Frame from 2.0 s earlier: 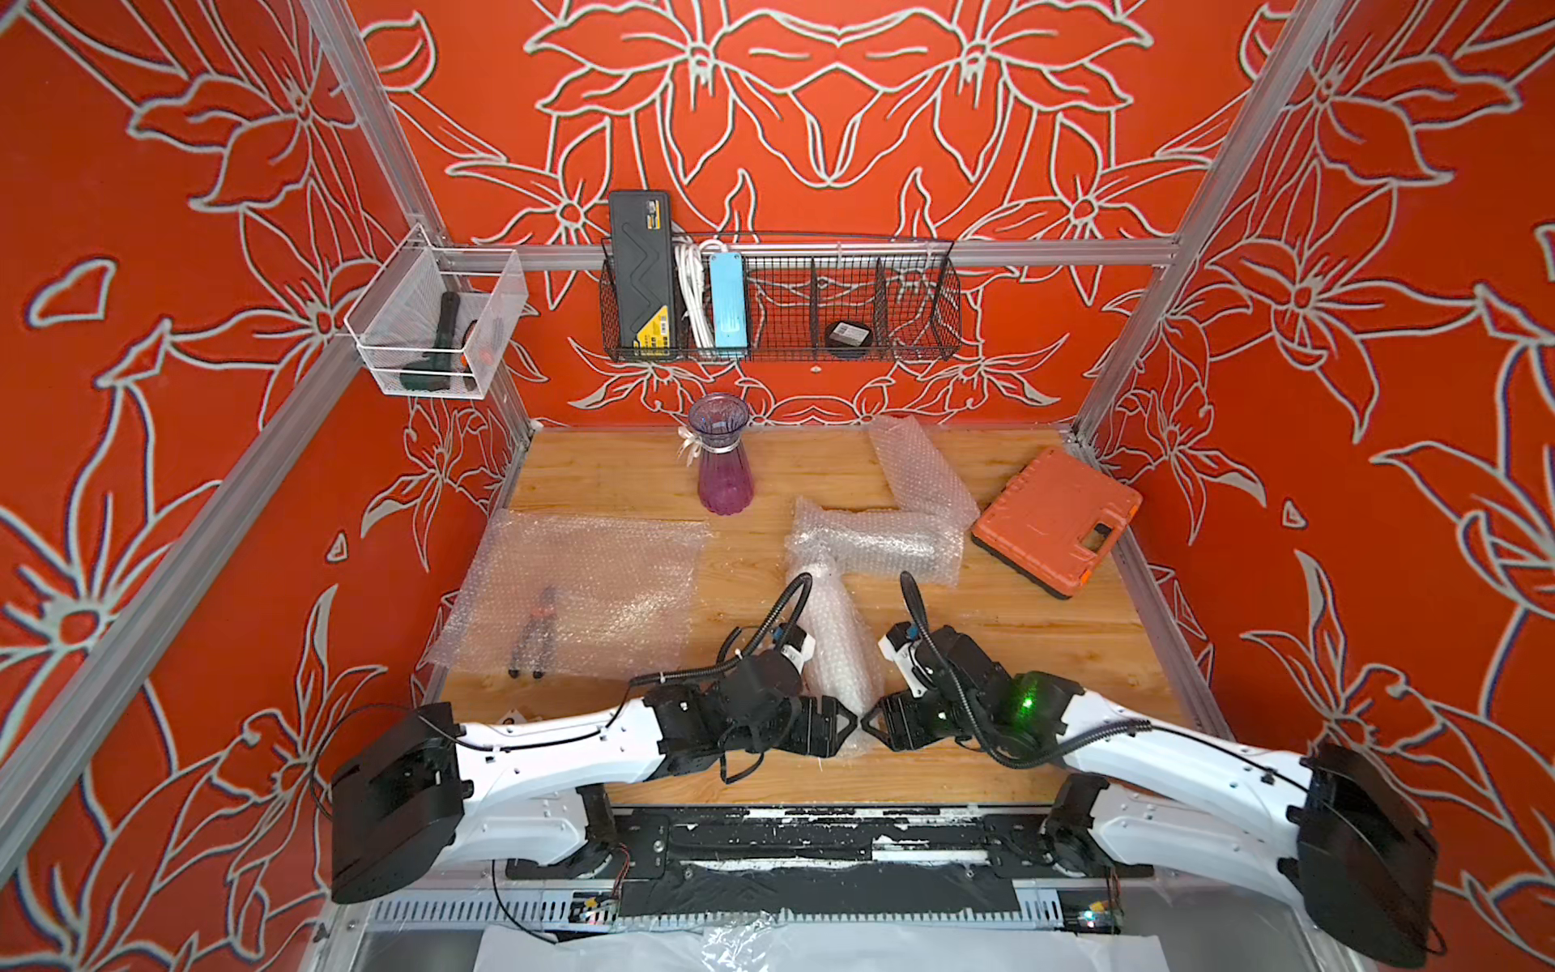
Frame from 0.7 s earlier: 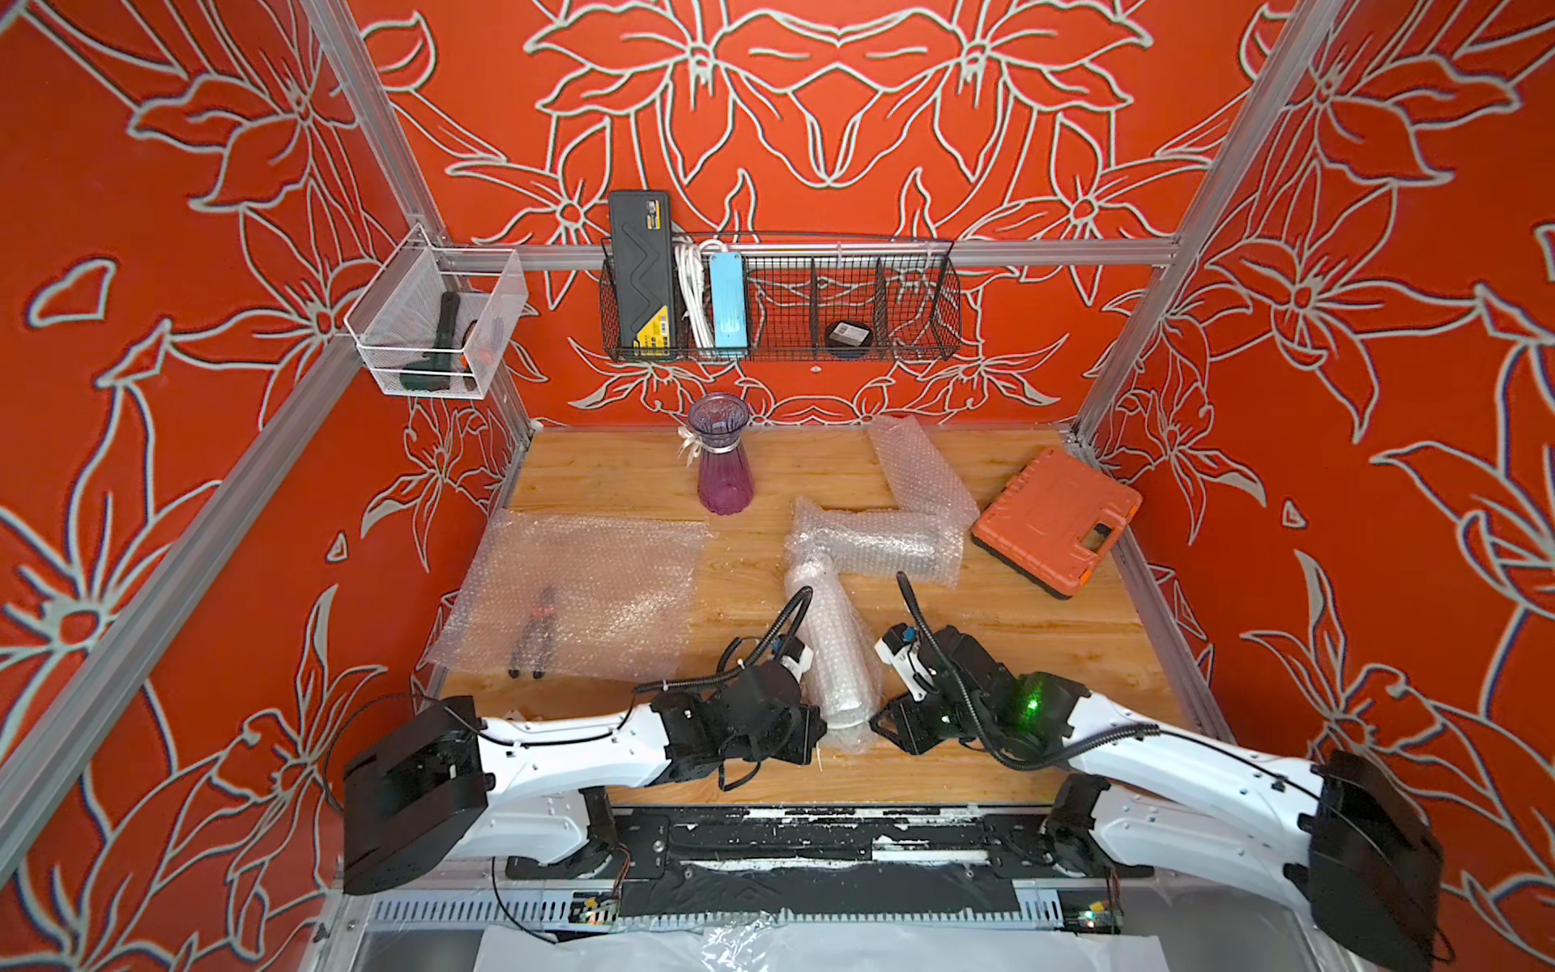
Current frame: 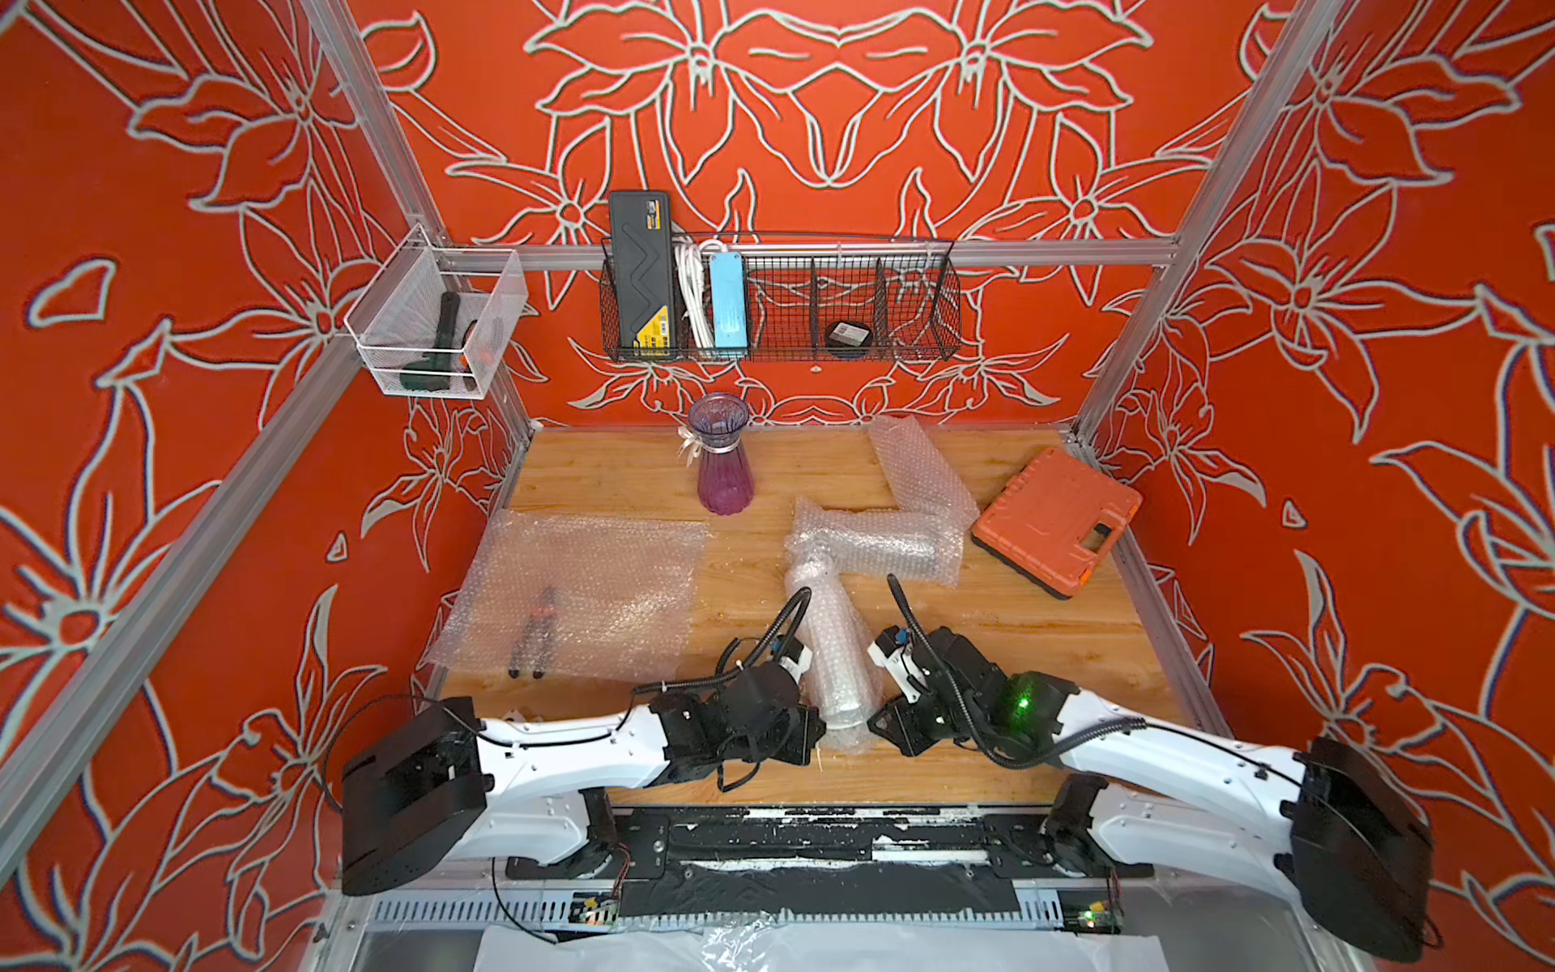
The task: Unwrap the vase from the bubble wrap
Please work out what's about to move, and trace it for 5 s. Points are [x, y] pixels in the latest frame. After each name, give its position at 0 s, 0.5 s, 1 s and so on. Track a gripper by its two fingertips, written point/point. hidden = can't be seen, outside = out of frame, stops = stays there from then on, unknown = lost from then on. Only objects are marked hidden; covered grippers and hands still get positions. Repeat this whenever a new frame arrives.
left gripper: [826, 724]/[812, 756] [821, 722]/[809, 756] [814, 722]/[803, 756] [809, 722]/[799, 756] [810, 722]/[799, 756] [810, 722]/[799, 756] [797, 719]/[787, 756] [799, 726]/[782, 763] [817, 666]/[803, 703] [833, 622]/[825, 658] [833, 644]/[820, 682]
right gripper: [867, 724]/[897, 748] [875, 722]/[904, 746] [869, 728]/[904, 757] [862, 727]/[899, 755] [859, 718]/[892, 744] [861, 717]/[893, 744] [880, 714]/[909, 741] [887, 721]/[917, 752] [875, 704]/[905, 737] [880, 683]/[910, 718] [880, 680]/[911, 714]

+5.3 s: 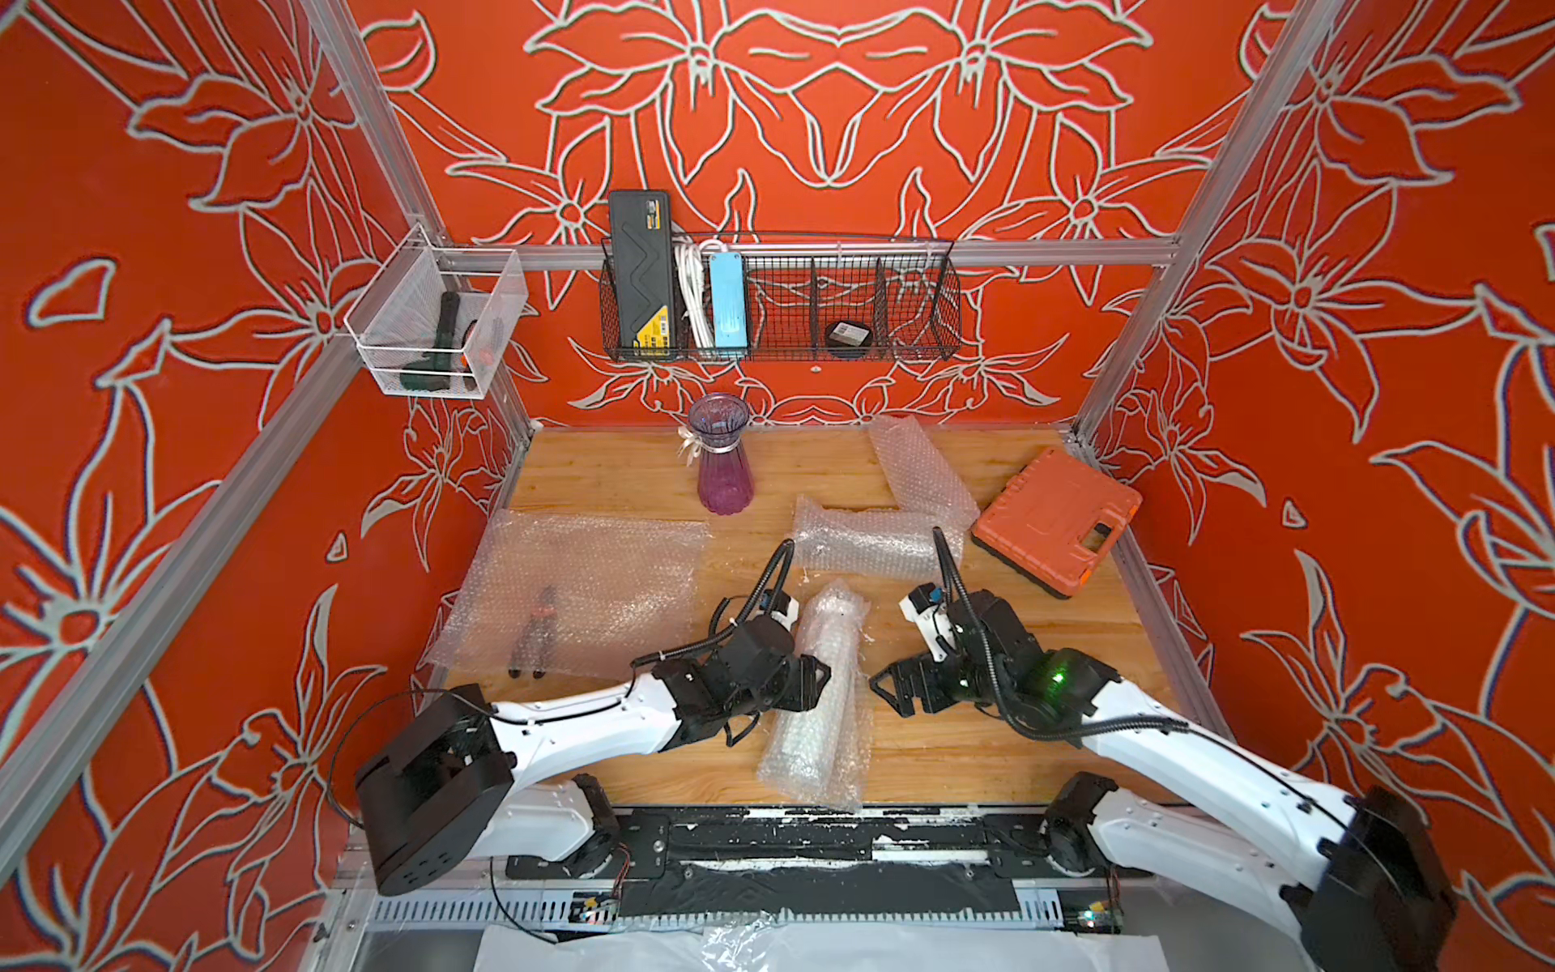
bubble wrap sheet: [821, 693] [819, 695] [823, 695] [824, 695] [826, 695] [829, 695] [829, 695] [832, 695] [842, 700] stops
left gripper: [831, 668]/[812, 707] [824, 671]/[807, 710] [822, 671]/[805, 710] [816, 667]/[802, 706] [814, 666]/[803, 706] [814, 666]/[804, 707] [814, 666]/[804, 707] [813, 667]/[804, 708] [800, 680]/[792, 720] [808, 679]/[796, 720] [823, 672]/[807, 713]
right gripper: [870, 683]/[901, 714] [848, 680]/[880, 705] [840, 676]/[873, 701] [842, 672]/[876, 697] [848, 675]/[881, 699] [855, 680]/[887, 705] [855, 682]/[887, 707] [859, 675]/[885, 700] [884, 673]/[903, 700] [894, 669]/[917, 699] [897, 667]/[925, 699]

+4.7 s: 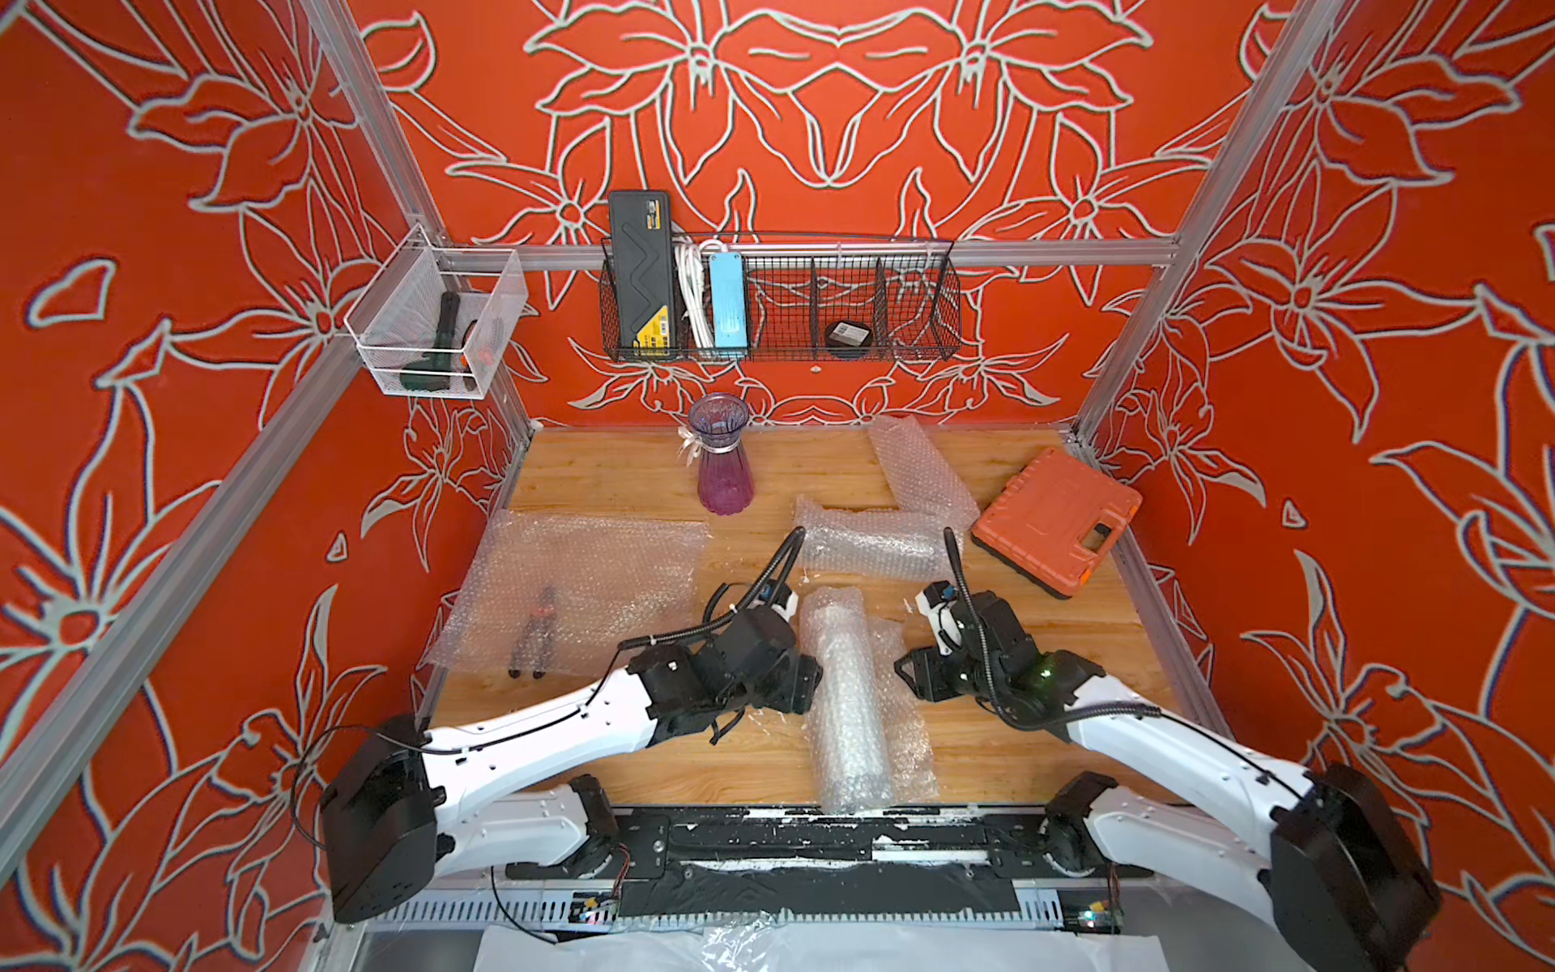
white ribbed vase: [848, 700] [823, 701] [797, 702] [771, 701] [749, 700] [748, 700] [748, 700] [745, 697] [740, 692] [738, 685] [748, 658]
bubble wrap sheet: [855, 700] [850, 704] [845, 708] [832, 711] [811, 712] [806, 712] [803, 712] [792, 712] [779, 712] [779, 703] [797, 672]
left gripper: [821, 668]/[807, 710] [824, 674]/[808, 715] [827, 680]/[809, 720] [818, 662]/[797, 703] [818, 627]/[794, 675] [831, 590]/[811, 641] [809, 609]/[798, 650] [795, 612]/[788, 648] [788, 603]/[780, 640] [776, 596]/[765, 634] [754, 597]/[737, 646]

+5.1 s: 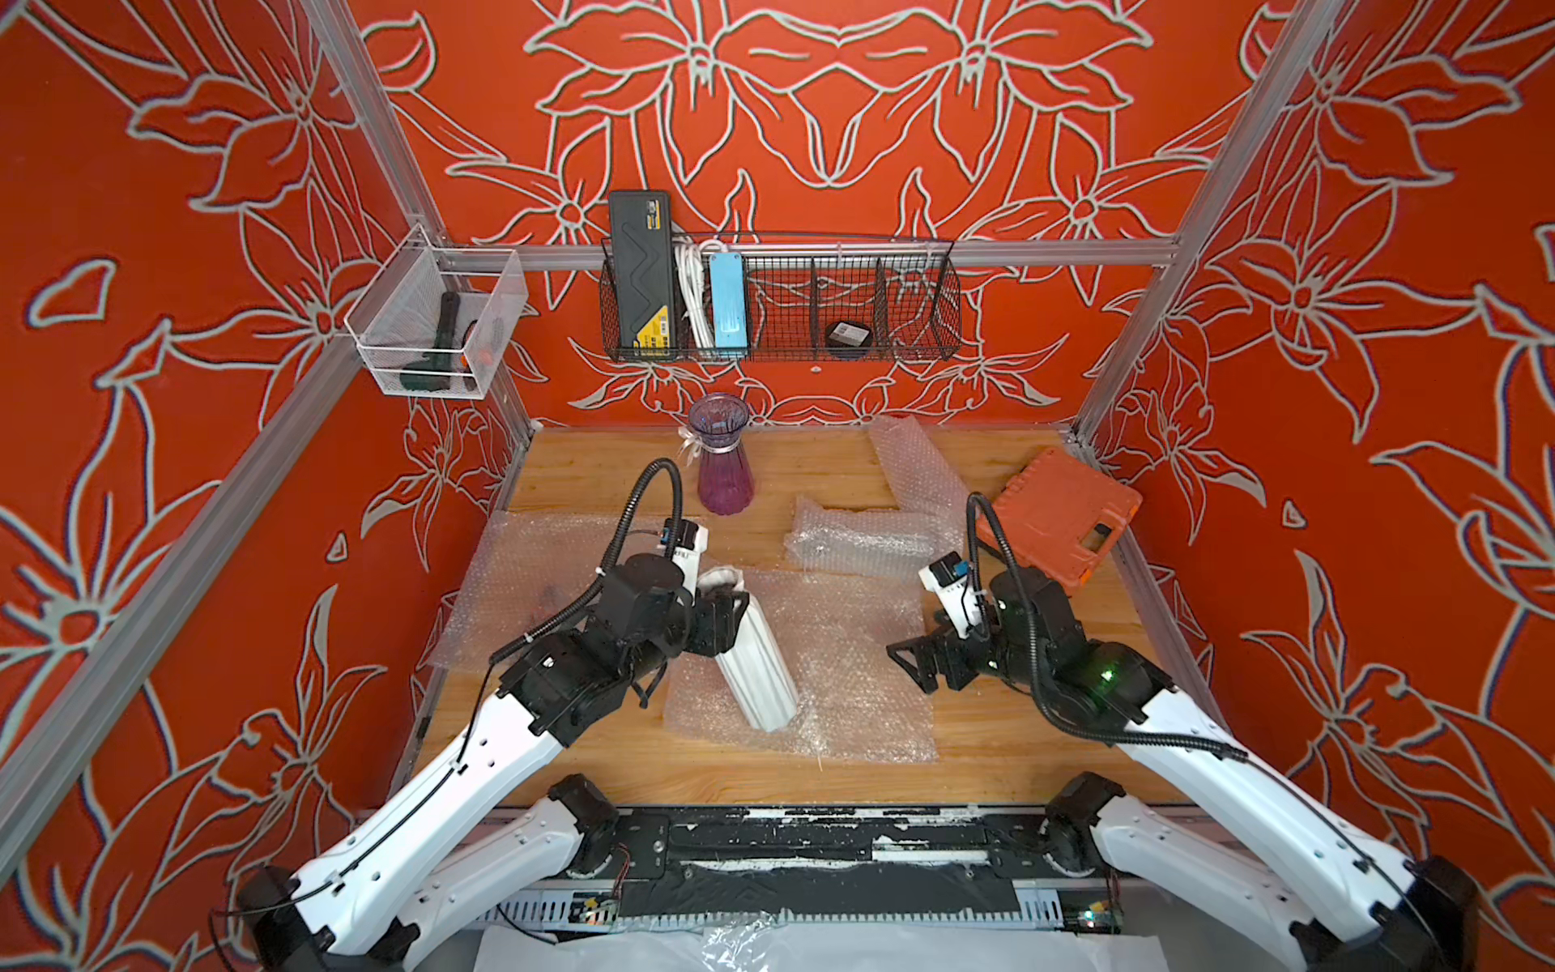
white ribbed vase: [751, 651] [741, 615] [678, 545] [646, 479] [644, 450] stops
left gripper: [748, 598]/[729, 649] [744, 566]/[730, 617] [681, 498]/[679, 544] [656, 433]/[656, 472] [659, 406]/[659, 440] [666, 411]/[666, 447] [668, 413]/[668, 447] [672, 411]/[670, 447] [679, 408]/[677, 446] [682, 415]/[679, 455] [673, 464]/[675, 509]
right gripper: [887, 649]/[928, 690] [882, 642]/[926, 683] [878, 641]/[922, 682] [860, 631]/[906, 668] [855, 624]/[902, 661] [858, 622]/[907, 659] [865, 617]/[913, 658] [861, 615]/[907, 656] [865, 616]/[914, 659] [873, 622]/[922, 666] [884, 630]/[935, 676]

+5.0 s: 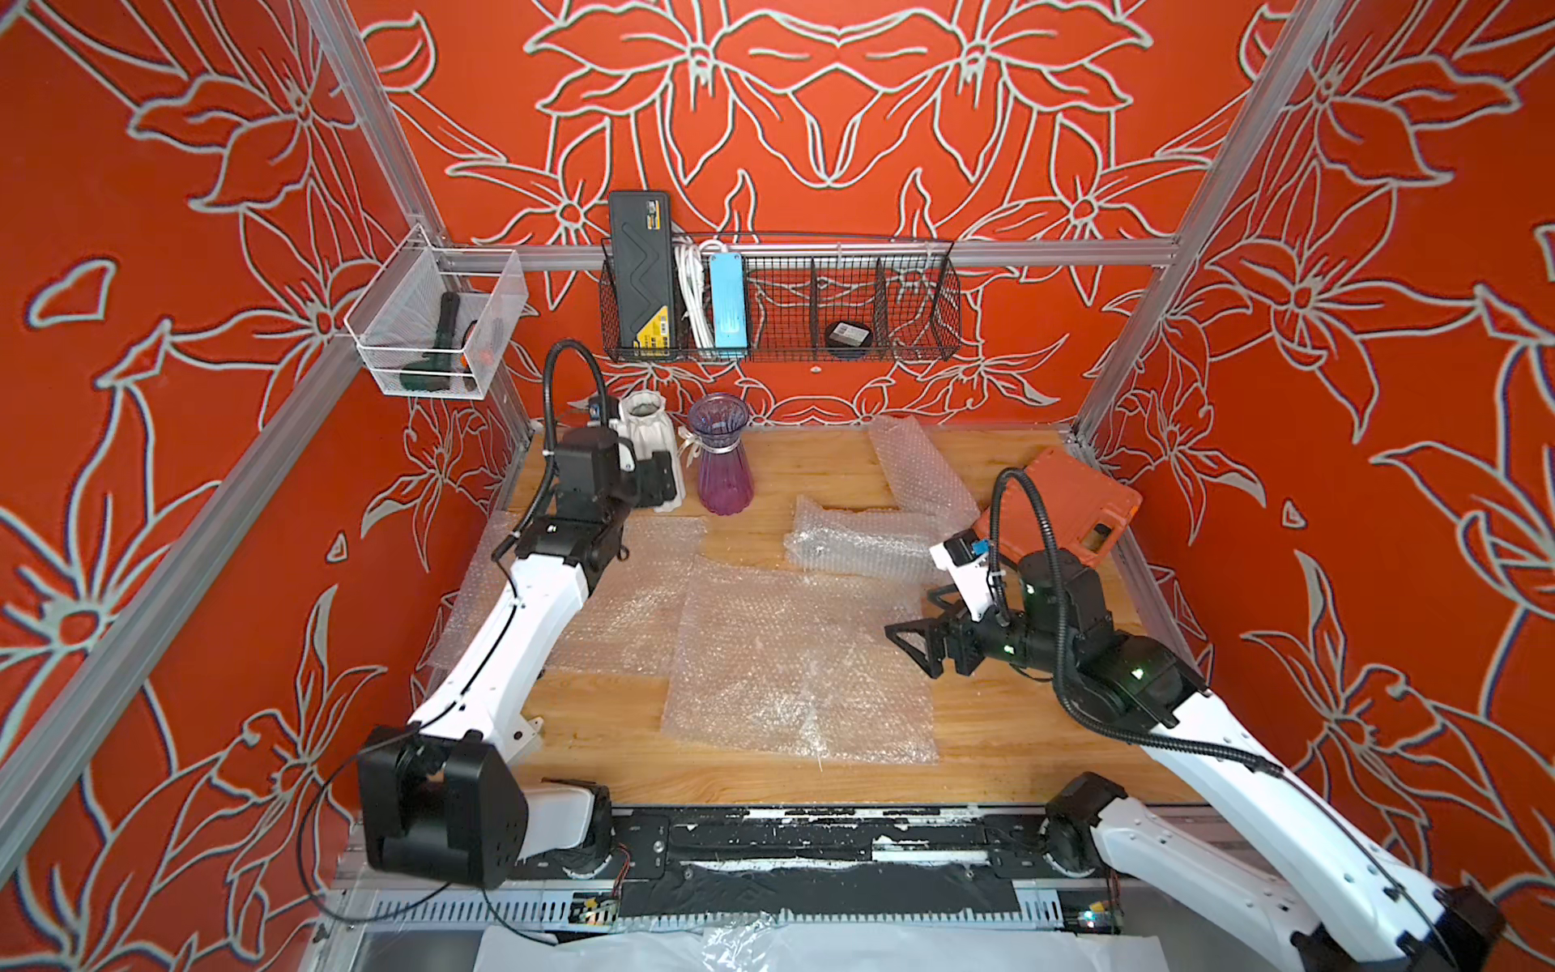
bubble wrap sheet: [802, 663] [802, 663] [802, 663] [802, 663] [806, 663] [786, 650] [701, 615] [632, 591] [644, 617] stops
left gripper: [671, 454]/[673, 501] [705, 595]/[700, 625] [712, 600]/[709, 632] [714, 607]/[712, 636] [705, 612]/[703, 641] [702, 574]/[702, 608] [638, 519]/[641, 554] [579, 474]/[584, 510] [558, 474]/[567, 506] [682, 510]/[679, 548] [803, 541]/[792, 580]
right gripper: [884, 629]/[935, 676] [880, 632]/[931, 678] [882, 639]/[931, 683] [887, 637]/[937, 683] [891, 637]/[942, 685] [896, 643]/[945, 694] [898, 645]/[946, 695] [899, 647]/[948, 695] [899, 648]/[948, 697] [903, 624]/[942, 667] [914, 587]/[940, 620]

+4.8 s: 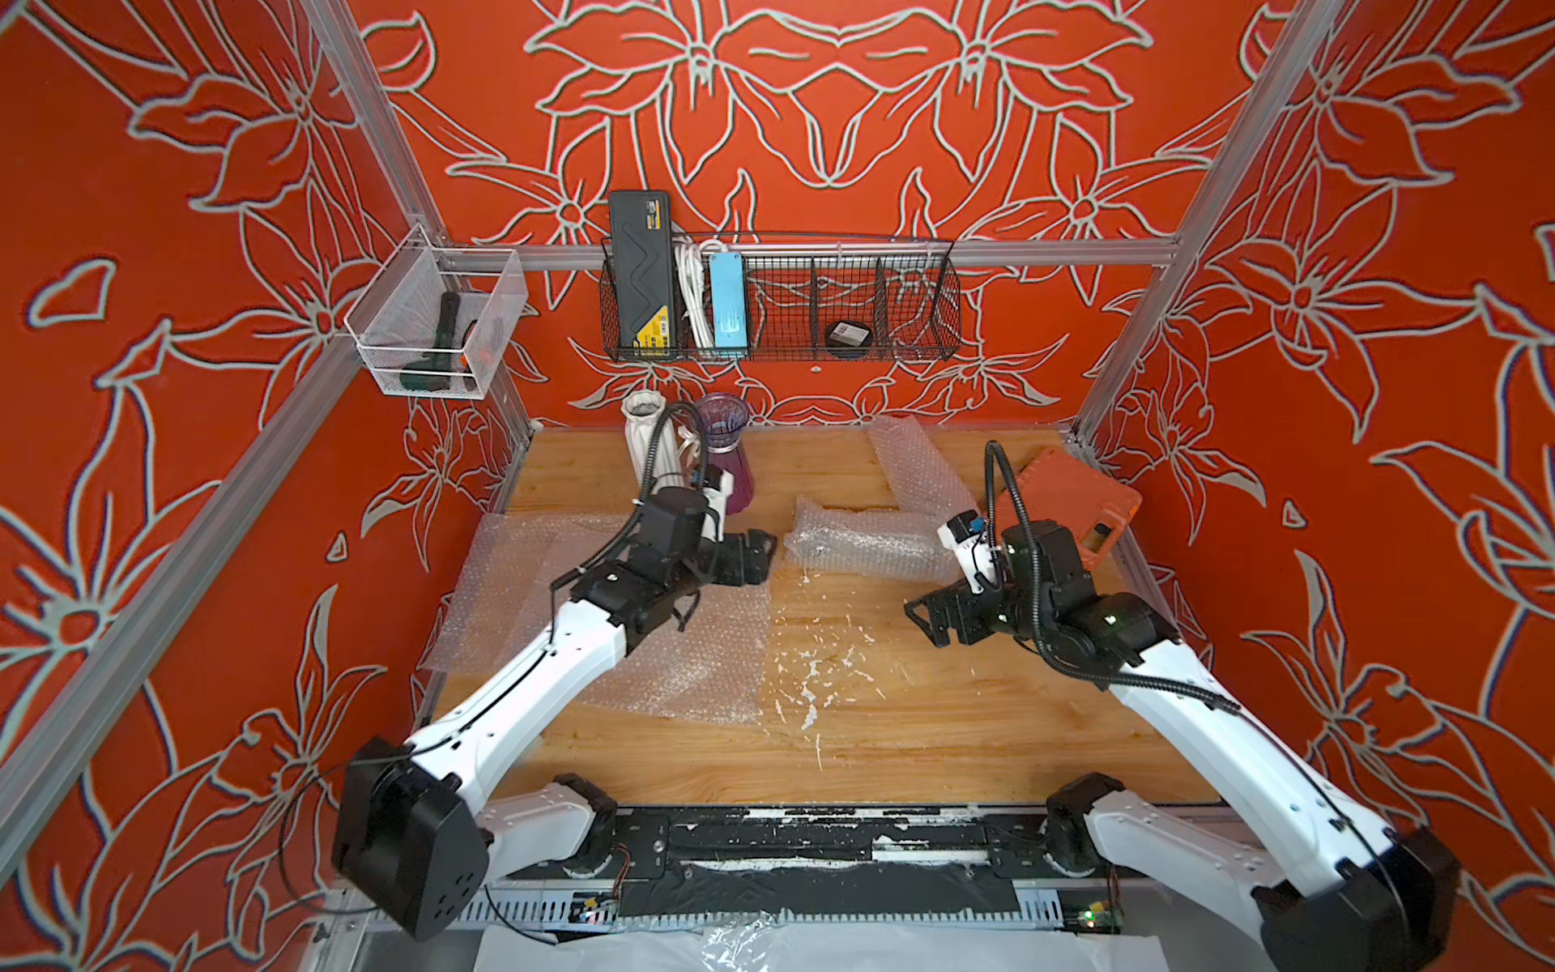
grayish bubble-wrapped bundle: [875, 542] [875, 542] [875, 542] [879, 543] [884, 544] [881, 555] [870, 586] [867, 596] [864, 605] [861, 611] [858, 617]
left gripper: [777, 537]/[765, 581] [827, 544]/[817, 578] [821, 542]/[809, 578] [832, 534]/[823, 568] [848, 525]/[838, 556] [848, 523]/[838, 552] [843, 530]/[833, 556] [829, 527]/[820, 560] [825, 537]/[816, 573] [835, 569]/[826, 602] [845, 600]/[836, 632]
right gripper: [906, 605]/[938, 644] [920, 568]/[942, 594] [914, 566]/[938, 586] [918, 563]/[942, 582] [923, 559]/[948, 578] [920, 575]/[943, 596] [899, 622]/[926, 649] [902, 643]/[930, 676] [900, 654]/[931, 688] [890, 648]/[924, 677] [880, 642]/[918, 666]

